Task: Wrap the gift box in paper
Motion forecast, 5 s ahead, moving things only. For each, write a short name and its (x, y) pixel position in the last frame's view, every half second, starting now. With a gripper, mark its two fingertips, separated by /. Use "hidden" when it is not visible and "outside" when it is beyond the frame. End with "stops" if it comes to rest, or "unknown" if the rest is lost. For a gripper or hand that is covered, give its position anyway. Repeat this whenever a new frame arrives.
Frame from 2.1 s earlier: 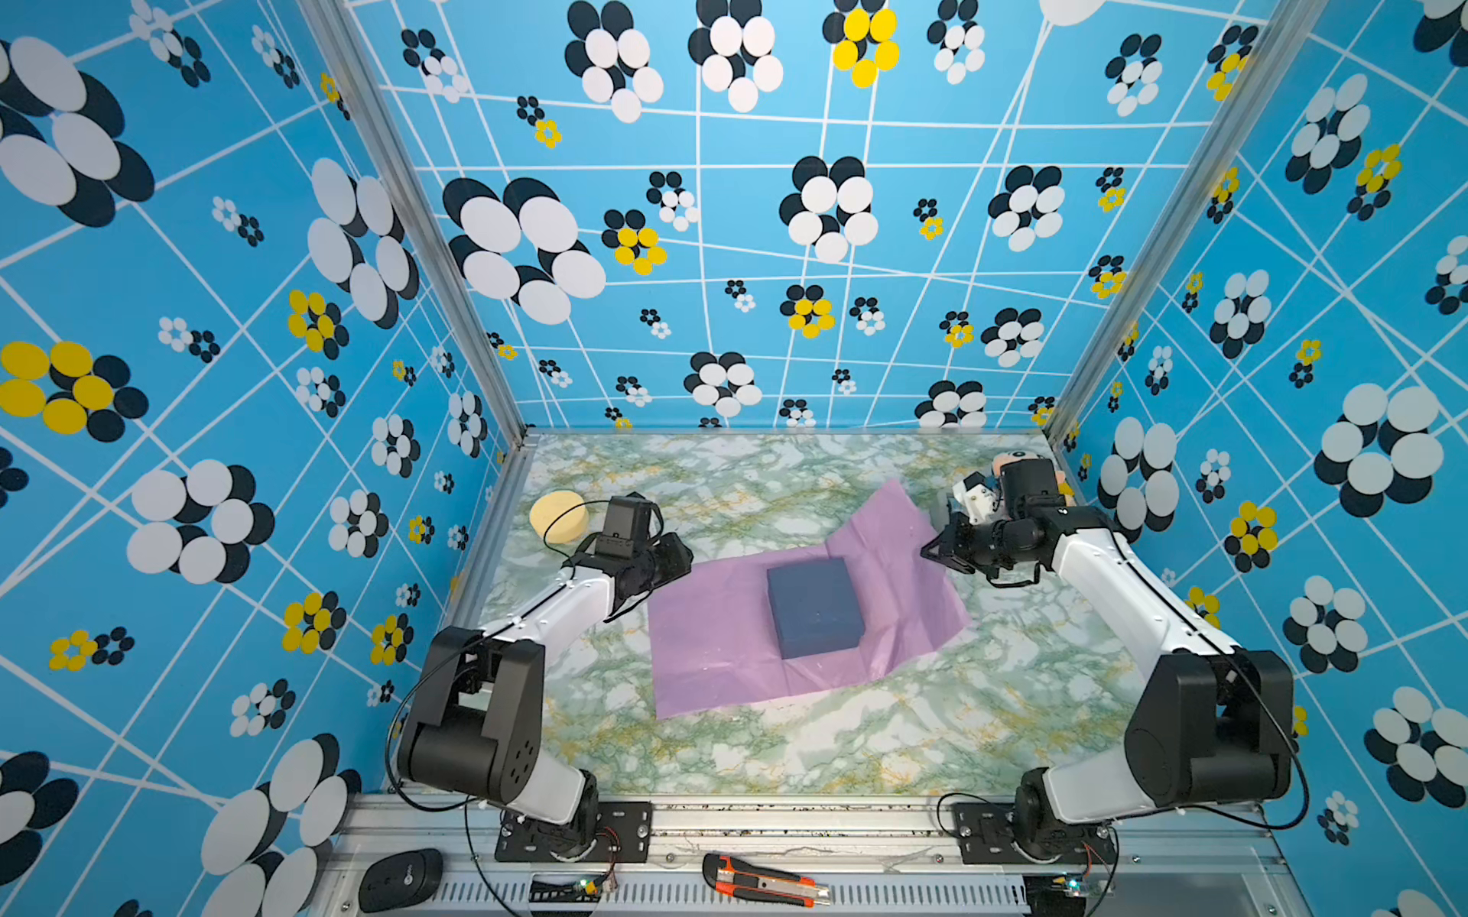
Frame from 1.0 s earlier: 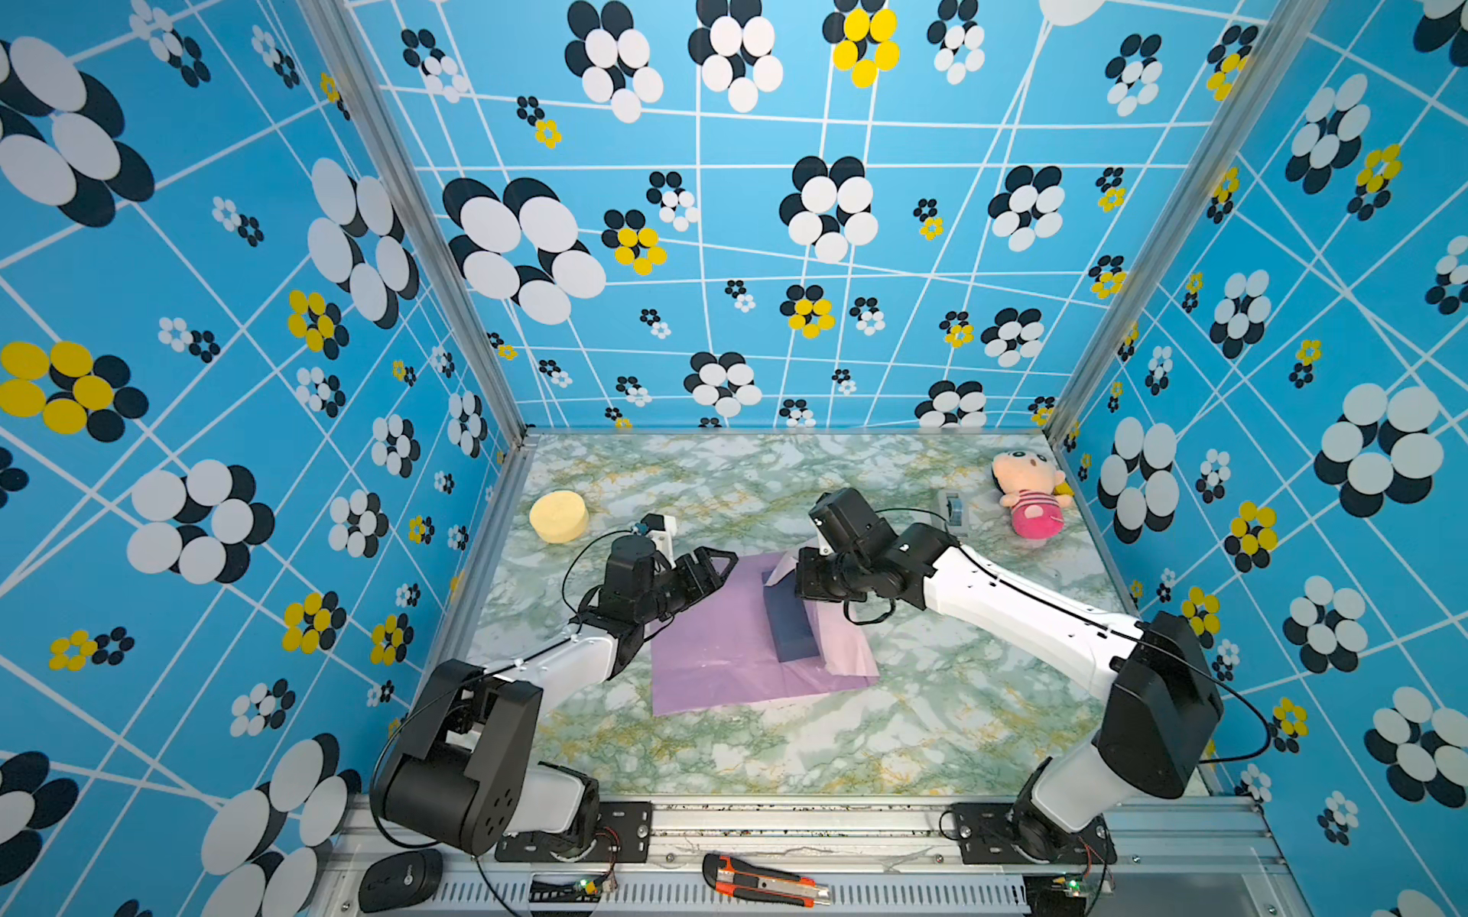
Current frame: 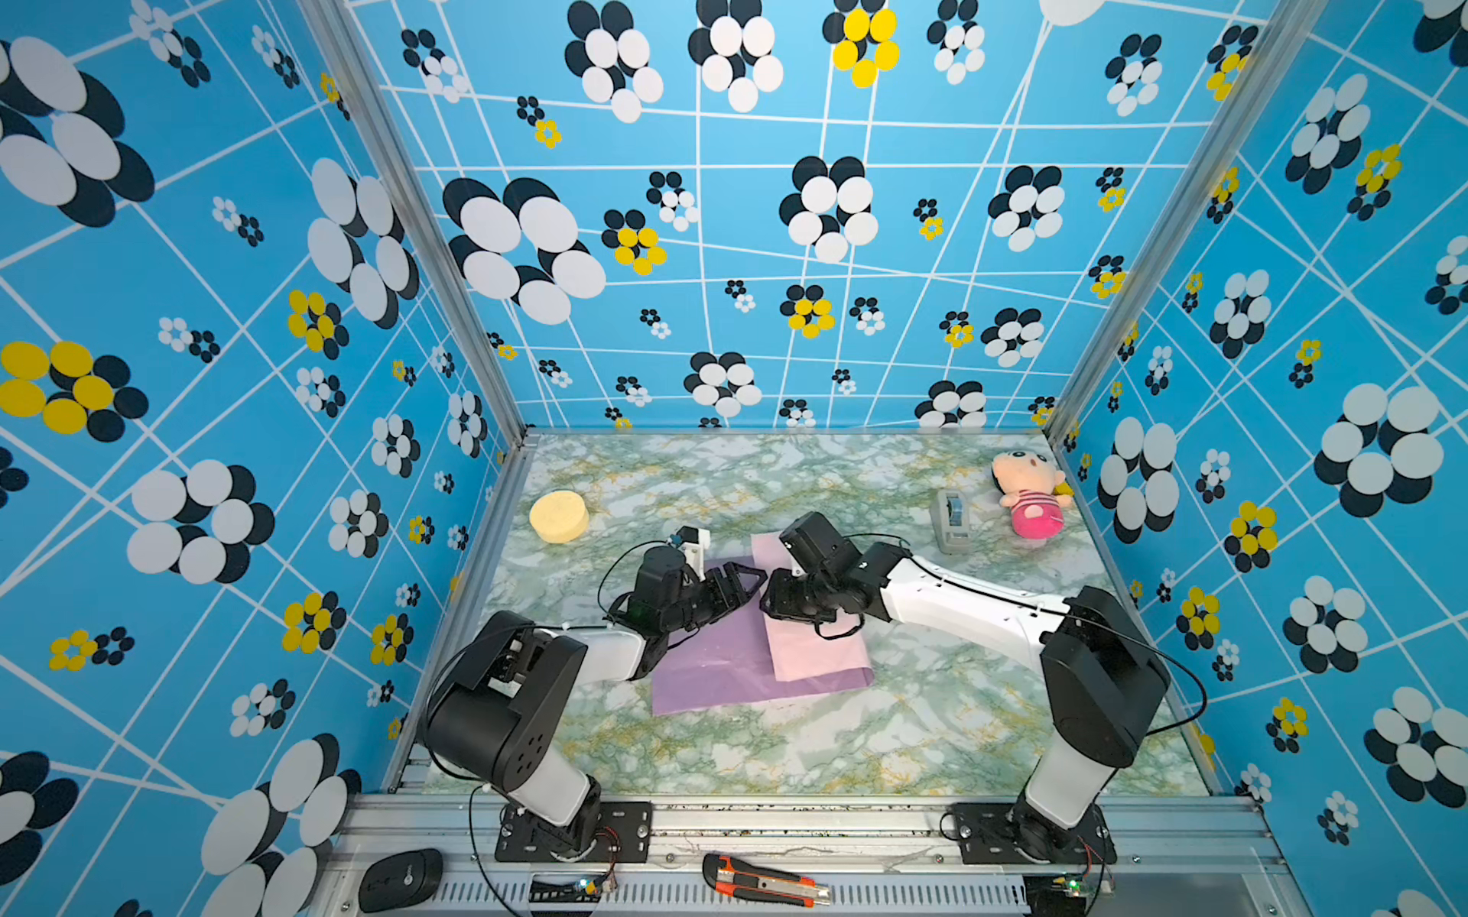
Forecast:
robot's left gripper: (744, 589)/(766, 575) (752, 595)/(769, 588) (751, 593)/(766, 589) (750, 594)/(767, 590) (746, 594)/(774, 585) (763, 601)/(781, 595) (775, 584)/(792, 579) (726, 564)/(755, 552) (642, 658)/(674, 629) (656, 669)/(675, 645) (669, 635)/(684, 618)
robot's right gripper: (761, 605)/(781, 609) (765, 604)/(780, 606) (830, 549)/(854, 555) (835, 599)/(861, 601) (830, 605)/(851, 605) (831, 606)/(856, 611) (838, 586)/(868, 592) stops

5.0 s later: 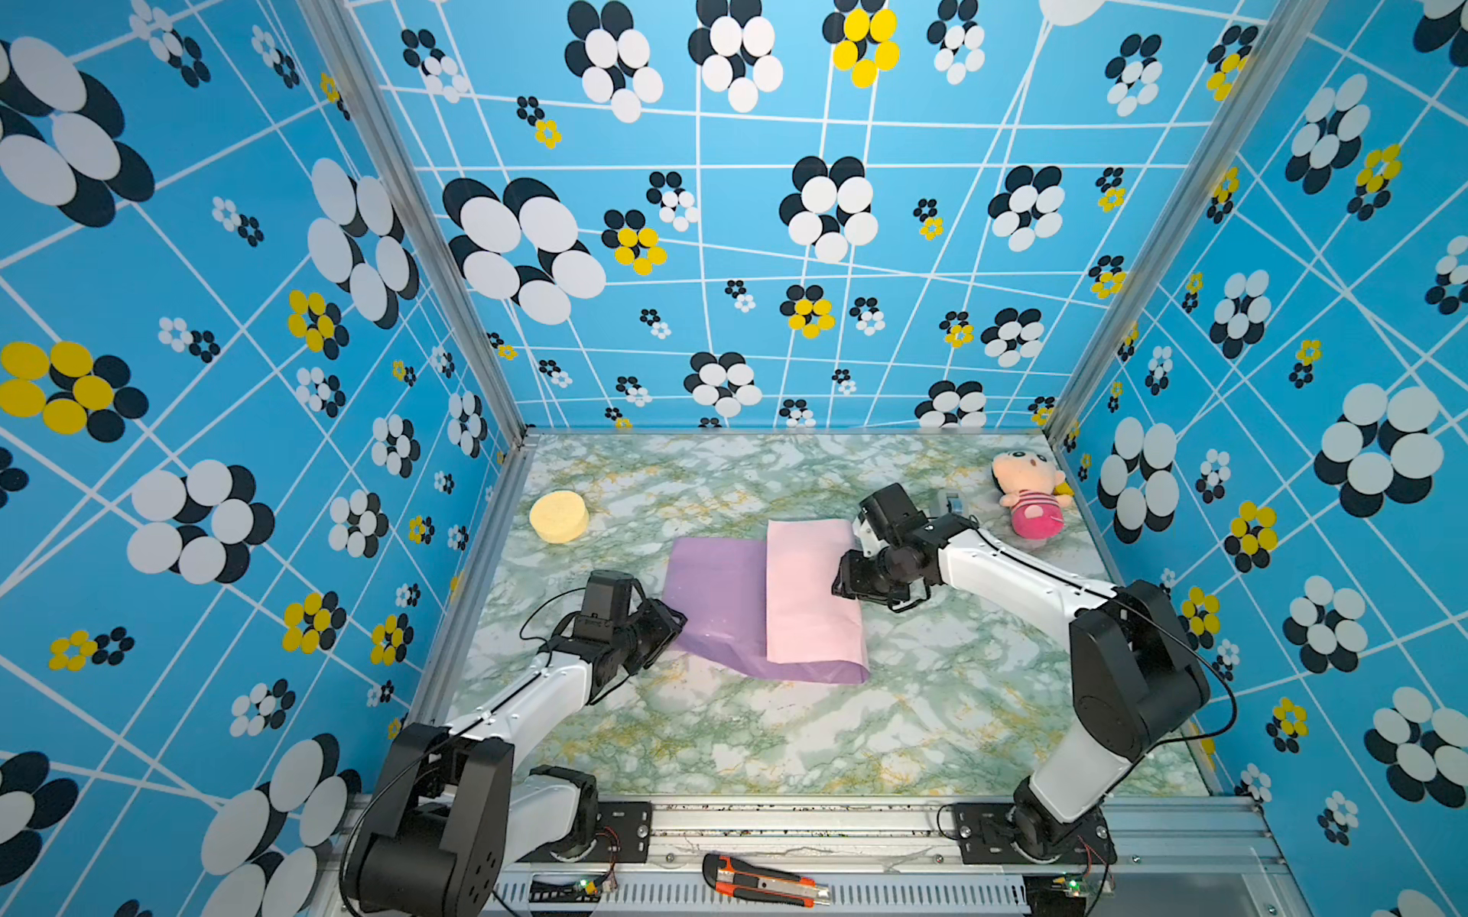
pink and purple wrapping paper: (768, 601) (768, 601) (794, 597) (812, 602) stops
robot's left gripper: (669, 635)/(684, 618) (673, 622)/(674, 621) (736, 581)/(737, 581) (811, 597)/(812, 597) (828, 614)/(829, 615) (828, 616)/(829, 617) (822, 597)/(843, 608) (745, 595)/(774, 589) (781, 592)/(810, 587) (781, 592)/(813, 590) (768, 587)/(798, 580)

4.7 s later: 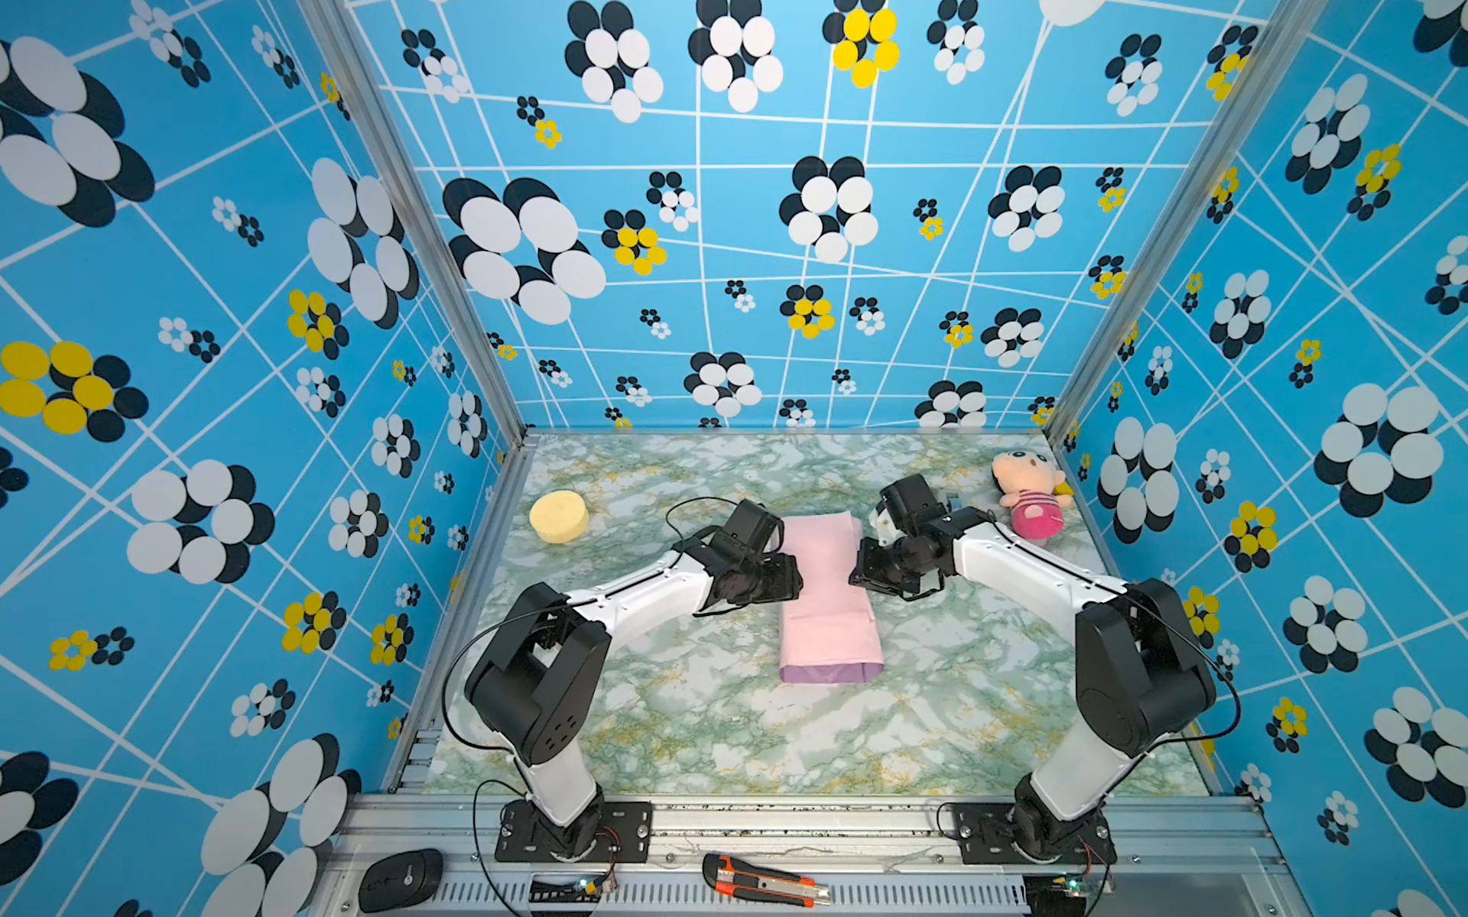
robot's left gripper: (769, 587)/(801, 583) (772, 588)/(795, 583) (771, 585)/(794, 581) (767, 565)/(788, 563) (811, 568)/(822, 567) stops
robot's right gripper: (851, 581)/(860, 584) (841, 583)/(850, 586) (835, 576)/(858, 585) (843, 580)/(850, 583) (839, 577)/(846, 579) (850, 562)/(872, 571) (837, 564)/(862, 572) (820, 542)/(849, 551) (824, 539)/(844, 544) (815, 538)/(852, 549) (813, 546)/(836, 554)

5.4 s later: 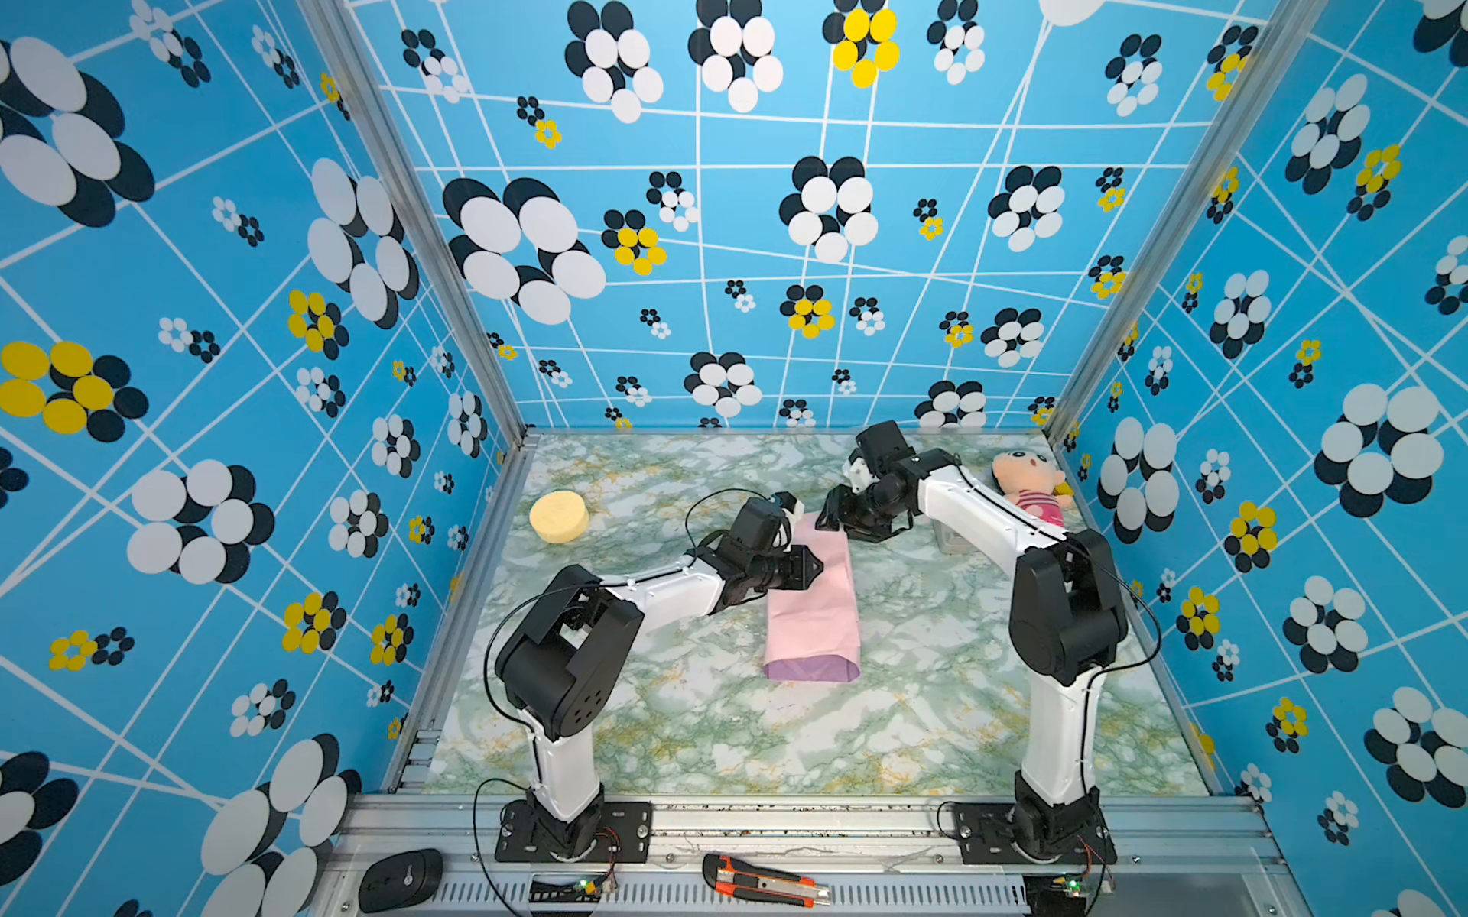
robot's right gripper: (817, 526)/(843, 534) (825, 564)/(856, 572) (831, 568)/(843, 572) (833, 568)/(843, 571) (833, 568)/(844, 571) (900, 518)/(919, 527) (966, 510)/(979, 518) (956, 513)/(970, 520) (952, 517)/(963, 523) stops

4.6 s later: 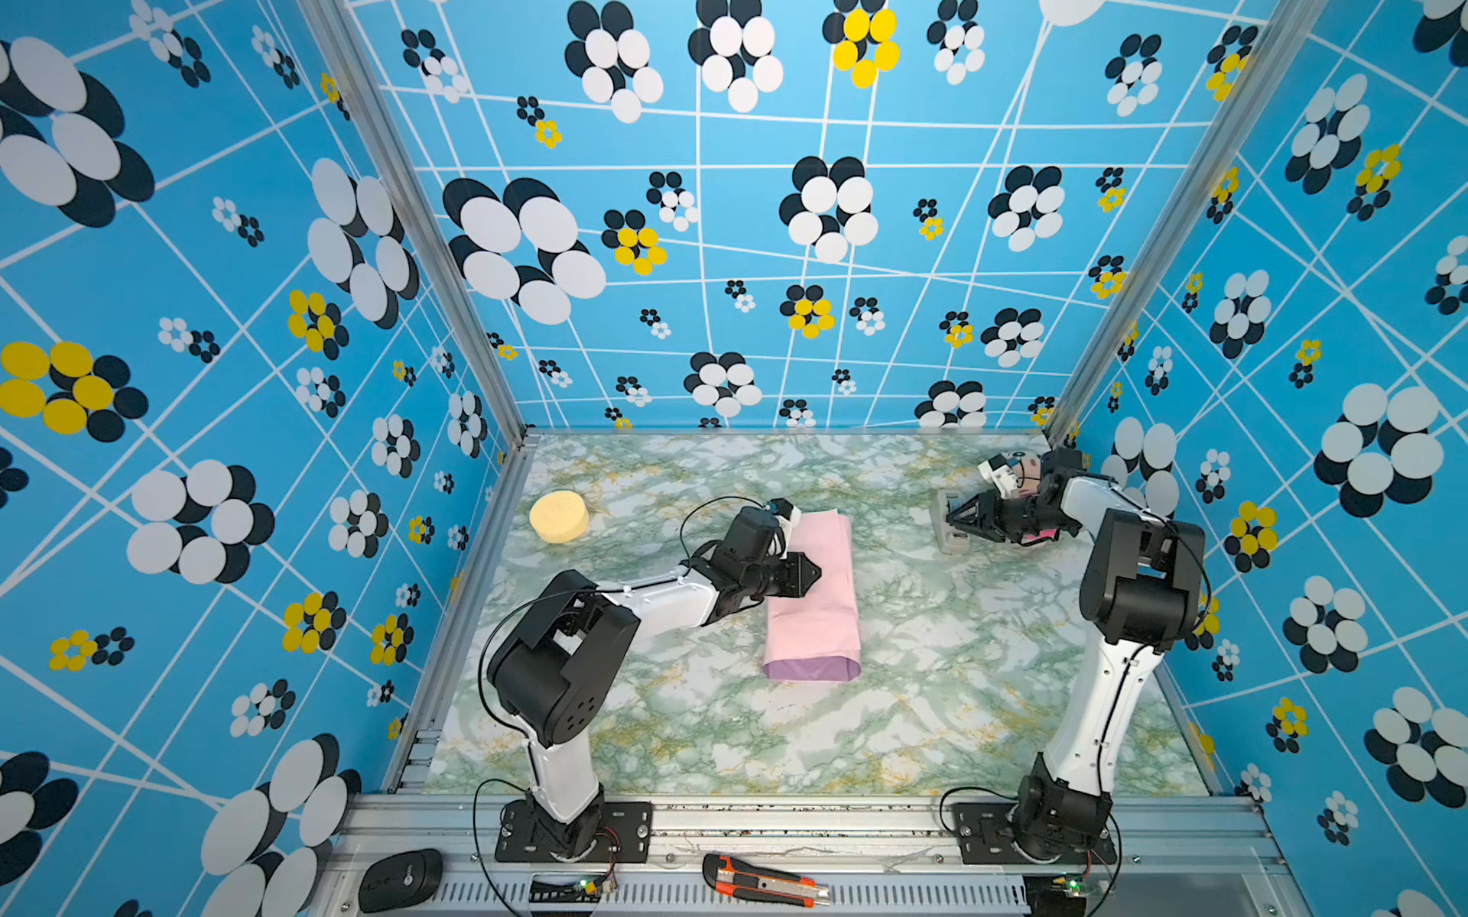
robot's right gripper: (947, 518)/(955, 524) (951, 517)/(957, 522) (950, 516)/(955, 523) (953, 521)/(954, 521) (954, 521)/(954, 522) (957, 518)/(957, 519) (961, 530)/(961, 530) (962, 554)/(962, 555) (958, 559)/(958, 559) (961, 563)/(962, 563) (971, 576)/(974, 578)

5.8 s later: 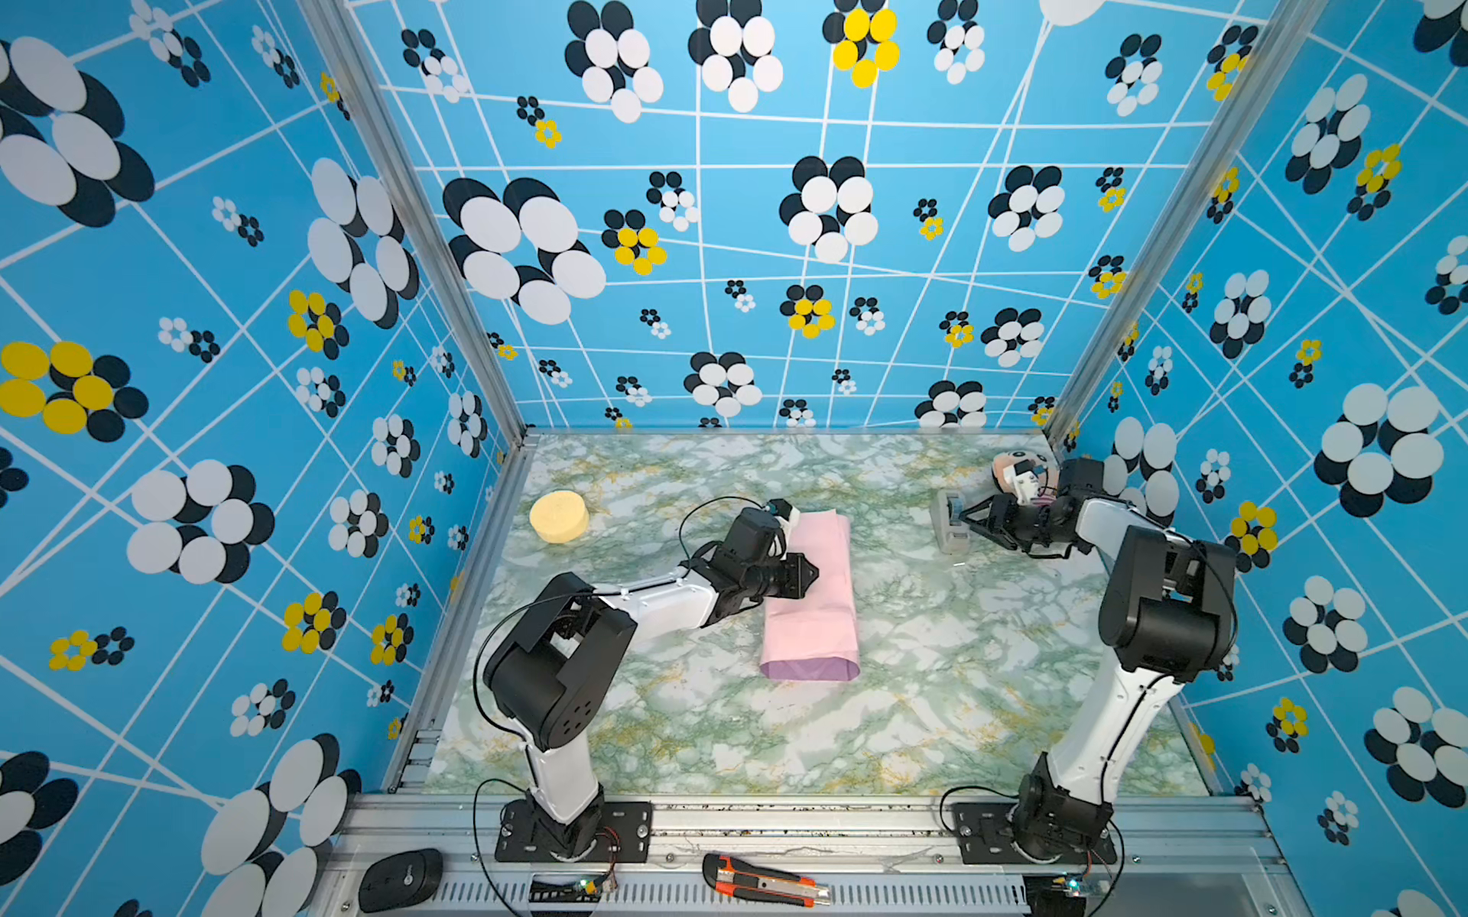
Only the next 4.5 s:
robot's right gripper: (961, 516)/(971, 525) (955, 518)/(963, 526) (951, 516)/(957, 524) (954, 522)/(954, 522) (963, 514)/(964, 514) (963, 531)/(963, 531) (963, 539)/(963, 540) stops

